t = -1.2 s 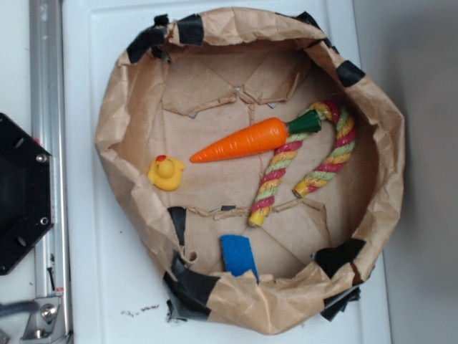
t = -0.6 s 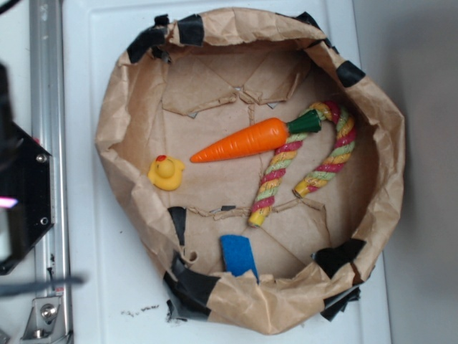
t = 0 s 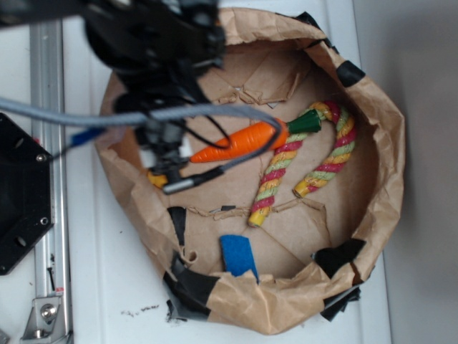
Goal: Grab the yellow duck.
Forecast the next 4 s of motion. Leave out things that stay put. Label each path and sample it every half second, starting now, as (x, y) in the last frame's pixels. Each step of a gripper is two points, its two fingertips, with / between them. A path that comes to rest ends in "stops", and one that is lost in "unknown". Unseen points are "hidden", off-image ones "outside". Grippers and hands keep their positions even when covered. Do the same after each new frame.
yellow rubber duck: (166, 173) (166, 173) (166, 173) (166, 173) (165, 173) (161, 171) (158, 169) (158, 170) (154, 173)
blue sponge: (239, 258) (239, 258) (239, 258) (239, 258) (239, 260) (239, 263) stops
robot's right gripper: (149, 66)/(169, 146) (199, 98)/(208, 167) (184, 109)/(185, 176) (185, 109)/(185, 176) (190, 97)/(191, 159) (189, 154)/(183, 212) (184, 173)/(174, 233) (184, 174)/(175, 233) (164, 171)/(157, 222)

